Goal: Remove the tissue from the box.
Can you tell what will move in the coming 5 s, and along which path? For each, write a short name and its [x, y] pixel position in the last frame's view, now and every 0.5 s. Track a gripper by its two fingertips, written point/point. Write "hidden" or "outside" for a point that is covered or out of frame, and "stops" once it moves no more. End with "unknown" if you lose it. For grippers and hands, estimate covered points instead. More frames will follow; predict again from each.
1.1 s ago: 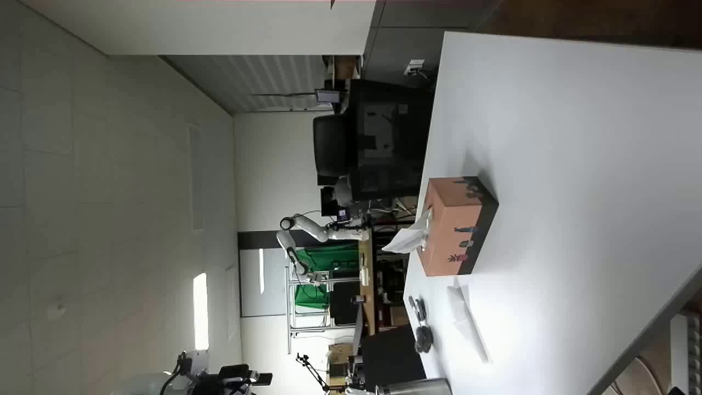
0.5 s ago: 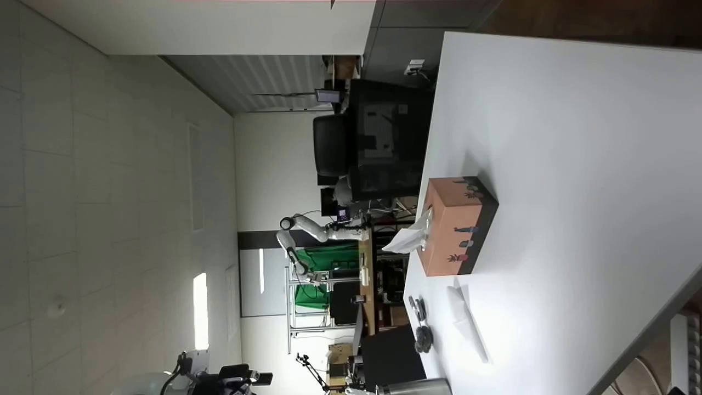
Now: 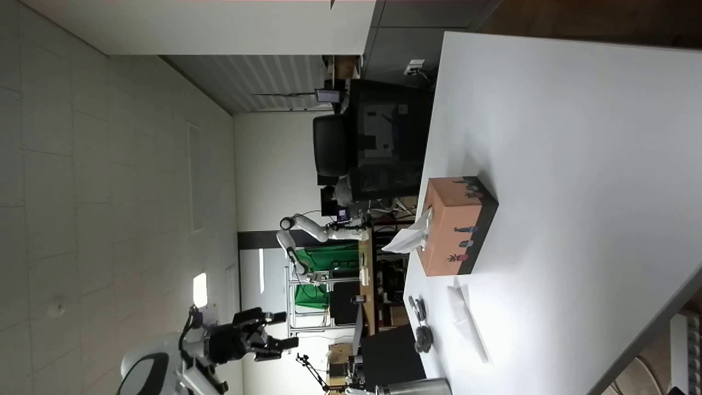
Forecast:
white tissue: [410, 237] [410, 237] [410, 237] [410, 237] [410, 237] [410, 237] [412, 237] [415, 237] [408, 240] [390, 248] [374, 250]
black two-finger gripper: [286, 316]/[298, 341] [318, 262]/[327, 294] [324, 231]/[332, 281] [338, 225]/[346, 276] [356, 226]/[364, 274] [375, 227]/[381, 272] [394, 229]/[399, 267] [404, 238]/[407, 255] [394, 247]/[395, 250] [364, 252]/[366, 255] [336, 271]/[337, 273]

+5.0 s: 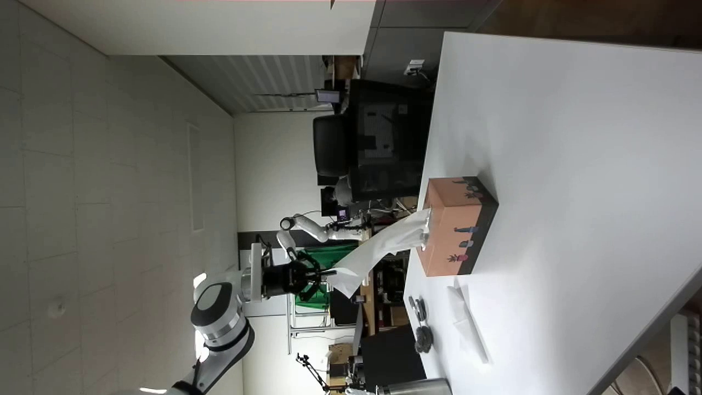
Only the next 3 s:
white tissue: [374, 250] [389, 289] [404, 328] [429, 323] [455, 319] [458, 324] [483, 324]
black two-finger gripper: [336, 271]/[337, 273] [360, 299]/[361, 301] [384, 327]/[385, 329] [411, 331]/[412, 334] [437, 334]/[438, 338] [420, 308]/[425, 336] [394, 296]/[401, 339]

